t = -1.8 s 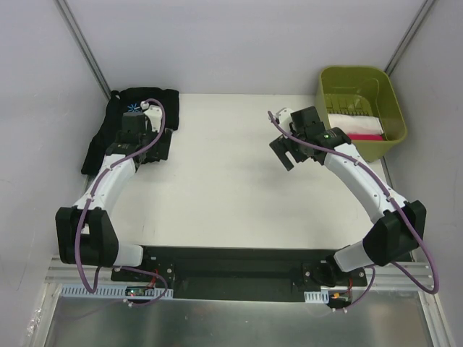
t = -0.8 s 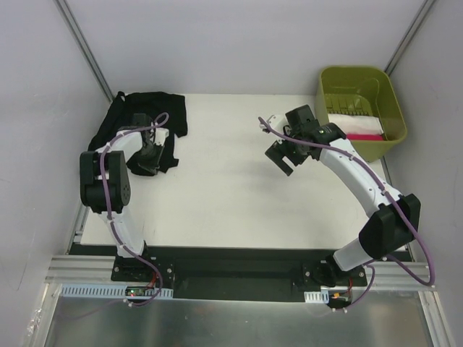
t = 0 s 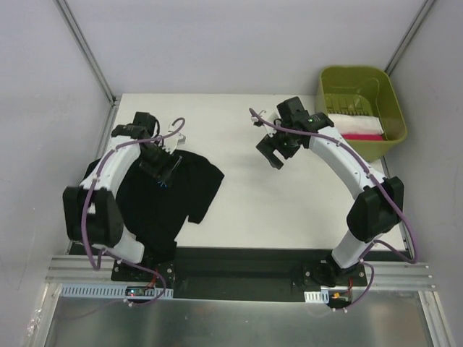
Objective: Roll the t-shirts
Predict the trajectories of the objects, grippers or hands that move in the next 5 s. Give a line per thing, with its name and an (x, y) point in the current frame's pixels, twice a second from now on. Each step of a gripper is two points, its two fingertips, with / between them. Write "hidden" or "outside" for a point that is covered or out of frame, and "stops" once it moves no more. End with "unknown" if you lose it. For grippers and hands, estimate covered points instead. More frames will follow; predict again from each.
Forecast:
black t-shirt with blue star print: (159, 197) (160, 195) (215, 200) (218, 200) (219, 200) (220, 200) (229, 202) (241, 207) (245, 210) stops
robot's left gripper: (157, 176)/(170, 185) (194, 176)/(202, 181) (259, 202)/(264, 210) (184, 137)/(200, 148) (159, 194)/(174, 192) (159, 196)/(174, 193) (163, 193)/(176, 189) (160, 175)/(173, 171) (160, 171)/(173, 168) (157, 175)/(171, 174) (157, 178)/(171, 176)
robot's right gripper: (272, 165)/(288, 147) (286, 168)/(303, 149) (337, 139)/(364, 131) (282, 142)/(299, 125) (247, 174)/(250, 157) (238, 175)/(238, 163) (249, 162)/(249, 162) (305, 184)/(312, 171) (238, 145)/(243, 134) (218, 170)/(222, 161) (211, 173)/(215, 164)

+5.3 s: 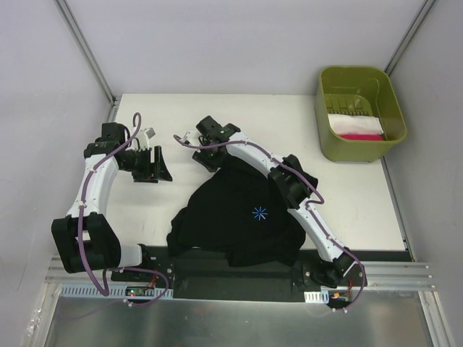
robot's left gripper: (158, 180)/(172, 178) (157, 182)/(171, 180) (157, 181)/(172, 179) (157, 182)/(172, 181) (157, 183)/(172, 181) (158, 183)/(172, 181) (158, 182)/(172, 181) (158, 182)/(172, 181) (158, 182)/(172, 181) (158, 182)/(172, 181) (178, 192)/(192, 193)
robot's right gripper: (211, 171)/(215, 164) (215, 163)/(215, 163) (218, 141)/(218, 141) (217, 167)/(218, 167) (217, 179)/(218, 177) (215, 181)/(219, 175) (215, 177)/(217, 172) (214, 180)/(216, 174) (215, 178)/(217, 175) (217, 165)/(217, 165) (251, 114)/(251, 114)

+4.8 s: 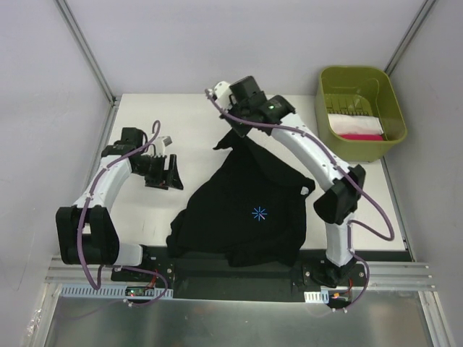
black t-shirt with blue star print: (245, 207) (247, 202) (247, 200) (234, 156) (220, 181) (224, 186) (224, 186) (224, 186) (224, 185) (222, 173) (234, 122)
robot's left gripper: (168, 187)/(183, 187) (180, 194)/(193, 197) (193, 205)/(195, 206) (190, 133)/(191, 134) (194, 186)/(199, 193) (177, 185)/(188, 191) (156, 166)/(169, 167) (161, 168)/(169, 168) (165, 166)/(168, 166) (157, 134)/(158, 134) (111, 92)/(113, 92)
robot's right gripper: (235, 128)/(236, 128) (275, 109)/(275, 109) (282, 106)/(282, 106) (300, 70)/(301, 70) (300, 130)/(300, 129) (302, 156)/(302, 156) (298, 156)/(298, 156) (297, 152)/(297, 152) (297, 152)/(297, 152) (314, 108)/(314, 108) (330, 52)/(330, 51)

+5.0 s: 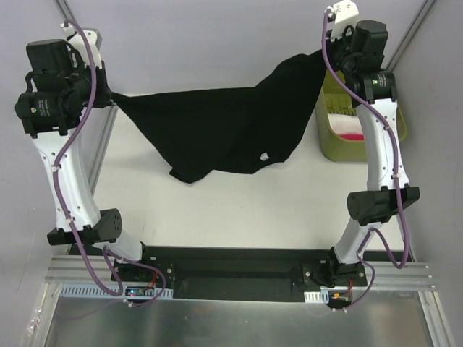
black t-shirt with blue star print: (235, 118) (206, 121) (210, 137) (212, 123) (213, 109) (221, 100) (218, 160) (237, 189) (227, 200) (228, 174) (228, 175)
robot's left gripper: (108, 92)/(110, 92) (71, 69)/(73, 69) (12, 63)/(15, 63) (61, 38)/(64, 38) (83, 39)/(85, 39) (44, 57)/(47, 57) outside (56, 56)/(59, 56) (147, 113)/(148, 114) (144, 106)/(146, 106) (148, 116)/(150, 116)
robot's right gripper: (331, 49)/(331, 49) (311, 52)/(311, 52) (385, 53)/(386, 53) (349, 26)/(349, 26) (324, 23)/(324, 23) (368, 27)/(368, 27) outside (397, 13)/(397, 13) (292, 90)/(292, 90) (287, 89)/(287, 89) (295, 101)/(295, 101)

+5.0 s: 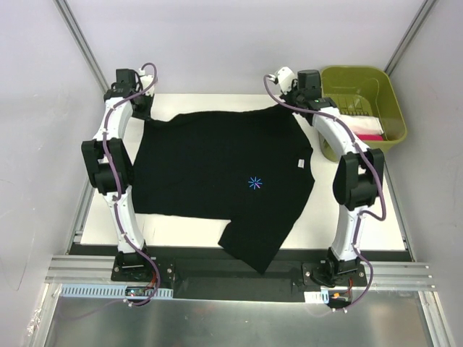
black t-shirt with blue star print: (228, 175) (226, 181) (226, 184) (225, 187) (223, 189) (220, 193) (218, 197) stops
robot's left gripper: (148, 117)/(150, 118) (141, 110)/(142, 111) (140, 120)/(141, 121) (137, 136)/(138, 137) (136, 152)/(137, 153) (130, 149)/(131, 150) (118, 159)/(128, 167) (140, 142)/(141, 143) (146, 154)/(147, 154) (148, 149)/(157, 150) (156, 145)/(169, 146)
robot's right gripper: (295, 100)/(295, 100) (302, 120)/(302, 120) (303, 143)/(303, 143) (300, 162)/(301, 162) (298, 172)/(298, 172) (295, 179)/(295, 179) (288, 195)/(294, 187) (285, 153)/(290, 149) (289, 150)/(296, 145) (284, 168)/(290, 161) (279, 196)/(284, 190)

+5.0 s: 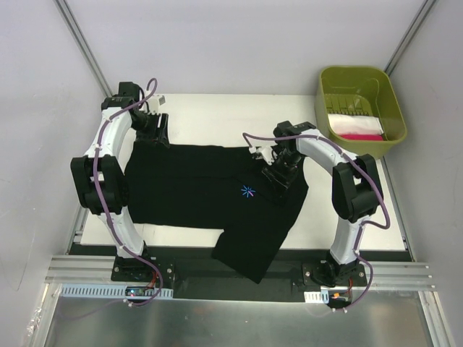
black t-shirt with blue star print: (218, 197) (218, 197) (218, 197) (219, 190) (220, 180) stops
robot's left gripper: (156, 144)/(169, 145) (162, 147)/(173, 147) (172, 158)/(173, 158) (172, 148)/(173, 148) (179, 127)/(189, 127) (240, 128)/(247, 132) (253, 140)/(260, 144) (257, 144)/(262, 147) (257, 146)/(262, 149) (252, 138)/(260, 142) (257, 144)/(264, 148)
robot's right gripper: (279, 196)/(283, 190) (279, 202)/(283, 196) (285, 168)/(286, 167) (287, 154)/(288, 153) (290, 149)/(295, 145) (292, 169)/(303, 167) (290, 173)/(301, 173) stops

